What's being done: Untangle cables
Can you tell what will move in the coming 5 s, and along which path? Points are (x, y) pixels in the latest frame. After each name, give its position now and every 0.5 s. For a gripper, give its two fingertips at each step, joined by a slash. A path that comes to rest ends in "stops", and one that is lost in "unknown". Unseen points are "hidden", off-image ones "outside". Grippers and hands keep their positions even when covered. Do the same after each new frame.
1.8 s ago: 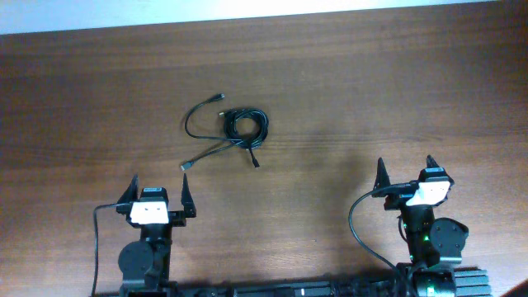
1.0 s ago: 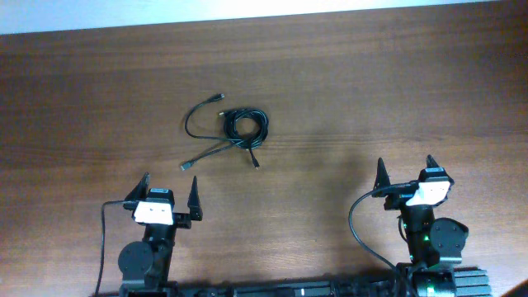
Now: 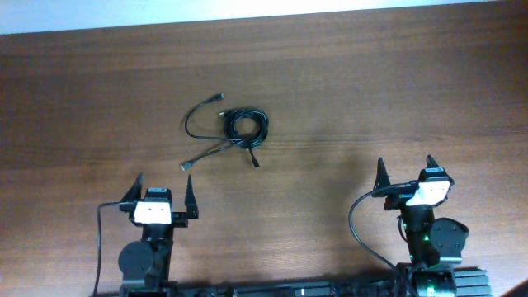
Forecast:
thin black cable: (238, 132) (238, 132) (238, 132) (238, 132) (235, 131) (242, 144) (248, 163) (242, 168) (231, 161) (226, 150) (225, 137)
short black cable: (243, 131) (243, 131) (243, 131) (243, 131) (241, 130) (245, 141) (250, 158) (244, 162) (234, 155) (228, 143) (226, 129)
long black cable: (241, 130) (241, 130) (241, 130) (241, 130) (238, 129) (243, 141) (249, 159) (242, 164) (231, 158) (226, 148) (225, 134)
robot's left gripper: (143, 175)/(188, 176) (152, 166)/(198, 175) (179, 119)/(220, 131) (216, 116)/(248, 120) (229, 129)/(230, 129) (217, 128)/(217, 128) (209, 155)/(229, 141) (228, 171)/(237, 168) (221, 158)/(221, 158) (207, 154)/(220, 148) (202, 132)/(203, 132)
robot's right gripper: (381, 159)/(425, 157) (381, 159)/(425, 157) (381, 159)/(425, 157) (381, 159)/(425, 157) (381, 159)/(425, 157) (381, 159)/(425, 157) (381, 159)/(425, 157) (381, 159)/(425, 157) (379, 160)/(422, 156) (344, 182)/(368, 168) (332, 157)/(348, 149)

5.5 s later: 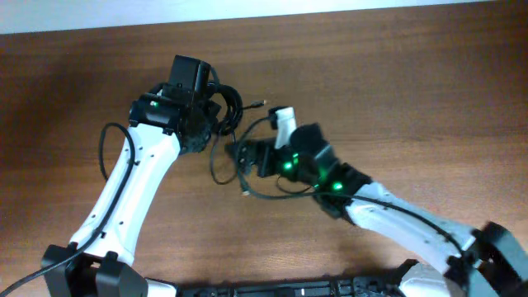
thin black cable: (224, 124) (225, 124) (243, 126) (261, 131) (256, 137) (267, 149) (269, 157) (236, 145) (236, 134) (224, 131) (213, 128)
short black cable: (224, 116) (222, 117) (241, 123) (260, 128) (255, 133) (266, 146) (269, 153) (239, 139) (243, 127) (274, 124) (306, 120)
long black cable: (224, 120) (223, 120) (241, 126) (259, 133) (255, 139) (267, 153) (266, 162) (233, 153) (231, 142) (252, 143) (272, 144)
robot's left gripper: (204, 125)/(204, 125) (205, 135)/(205, 135) (218, 111)/(219, 111) (256, 129)/(257, 129) (230, 128)/(231, 128) (253, 145)/(253, 145) (258, 155)/(258, 155) (223, 144)/(223, 144) (225, 130)/(225, 130) (213, 120)/(213, 120) (120, 116)/(120, 116)
robot's right gripper: (230, 145)/(253, 142) (231, 159)/(232, 159) (254, 138)/(254, 138) (258, 123)/(276, 123) (279, 121)/(303, 106) (277, 108)/(300, 92) (250, 114)/(269, 92) (341, 88)/(364, 92) (262, 133)/(269, 133) (284, 133)/(284, 133) (371, 144)/(371, 144)

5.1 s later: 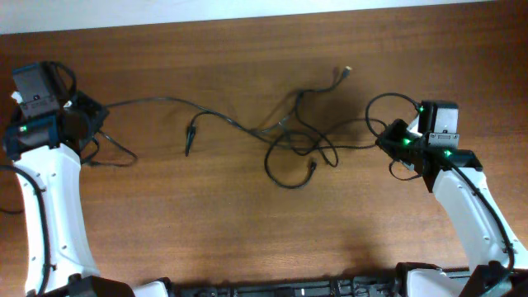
thin black cable: (210, 128) (250, 139) (265, 140) (255, 128) (266, 126) (271, 125) (271, 125) (271, 125) (251, 102) (226, 73) (159, 76)
short black cable: (312, 120) (311, 120) (310, 122) (299, 104) (305, 111) (308, 116) (310, 122) (310, 124) (319, 121) (330, 117) (334, 116)
long black cable: (276, 144) (280, 149) (286, 151) (293, 144) (291, 146) (290, 147) (290, 147) (290, 147) (286, 147) (281, 146) (279, 146)
robot's left gripper: (91, 120)/(91, 120) (185, 125)/(218, 105) (216, 136)/(252, 122) (187, 100)/(222, 83) (188, 126)/(222, 111) (188, 127)/(222, 111) (188, 127)/(222, 111) (244, 93)/(275, 82) (299, 104)/(299, 104) (261, 52)/(261, 52) outside
robot's right gripper: (380, 136)/(381, 136) (301, 136)/(326, 133) (311, 142)/(319, 140) (284, 54)/(284, 54) (326, 101)/(329, 101) (327, 115)/(352, 118) (309, 112)/(336, 121) (323, 114)/(349, 131) (358, 121)/(388, 137) (314, 154)/(317, 154) (307, 147)/(322, 150)

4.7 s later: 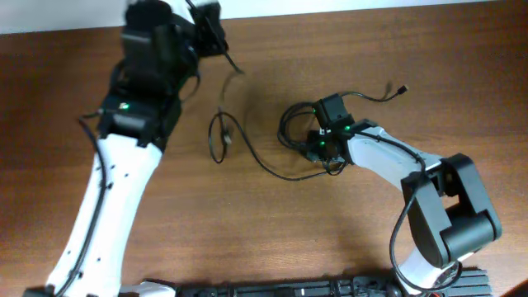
thin black cable: (216, 62) (120, 86) (24, 110) (15, 114) stops
short black cable: (334, 116) (334, 116) (334, 116) (334, 116) (334, 116) (334, 116) (336, 117) (288, 100) (161, 50) (106, 64) (109, 78)
long black cable: (279, 146) (279, 146) (279, 146) (279, 146) (279, 146) (279, 146) (279, 146) (276, 145) (270, 144) (266, 143) (266, 143)
robot's left gripper: (216, 7)/(216, 7) outside (39, 67)/(39, 67) outside/(20, 34) (160, 66)/(190, 47) (247, 77)/(284, 75) (313, 139)/(346, 143) (290, 78)/(290, 78) outside (82, 50)/(82, 50) (75, 98)/(114, 83)
robot's right gripper: (316, 150)/(317, 151) (298, 143)/(332, 148) (299, 143)/(333, 147) (299, 143)/(333, 147) (299, 142)/(333, 146) (380, 100)/(416, 118) (412, 116)/(446, 141) (362, 144)/(391, 166) (310, 155)/(340, 165) stops

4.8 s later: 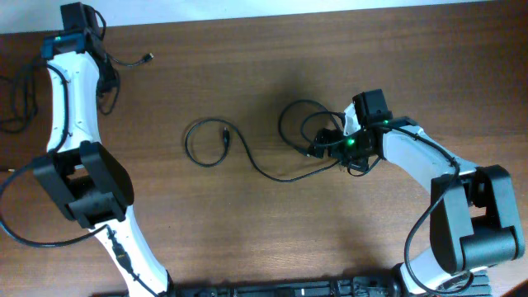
long black cable: (266, 143) (266, 143) (266, 143) (266, 142) (266, 139) (254, 131) (184, 140) (74, 198) (72, 193) (59, 174) (65, 186)
robot's left gripper: (85, 90)/(94, 88) (85, 102)/(109, 71) (198, 89)/(229, 75) (234, 112)/(272, 122) (284, 158)/(310, 187) (293, 168)/(293, 168) (137, 106)/(137, 106) (47, 110)/(47, 110) (68, 161)/(68, 161) outside (31, 124)/(31, 124)
robot's right gripper: (309, 151)/(339, 161) (309, 151)/(339, 161) (313, 142)/(343, 154) (419, 158)/(460, 178) (417, 175)/(458, 196) (407, 168)/(443, 190) (388, 152)/(416, 175) (351, 146)/(381, 156) (350, 145)/(381, 155) (350, 141)/(382, 150) (351, 141)/(383, 150)

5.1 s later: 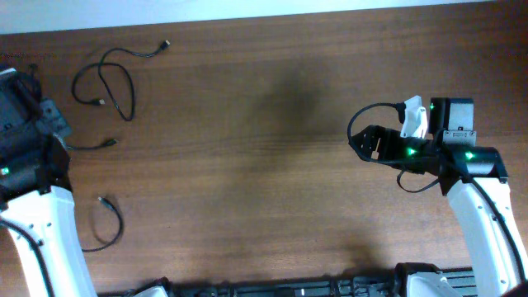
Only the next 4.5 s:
short black cable: (116, 78) (116, 78) (116, 76) (116, 72) (113, 66) (89, 67) (64, 64) (86, 75) (93, 78) (93, 80)
long black cable: (66, 188) (51, 175) (80, 182) (100, 160) (111, 147) (111, 150) (111, 157) (111, 157) (111, 158) (111, 162)
robot's left gripper: (25, 121)/(25, 121) outside (20, 153)/(68, 129) (101, 101)/(130, 78) (134, 85)/(142, 81) (117, 88)/(128, 82) (48, 79)/(48, 79) (102, 65)/(102, 65) (77, 68)/(89, 29) (81, 80)/(131, 57)
robot's right gripper: (351, 141)/(383, 150) (348, 144)/(379, 155) (348, 144)/(379, 155) (348, 135)/(379, 145) (349, 126)/(380, 134) stops

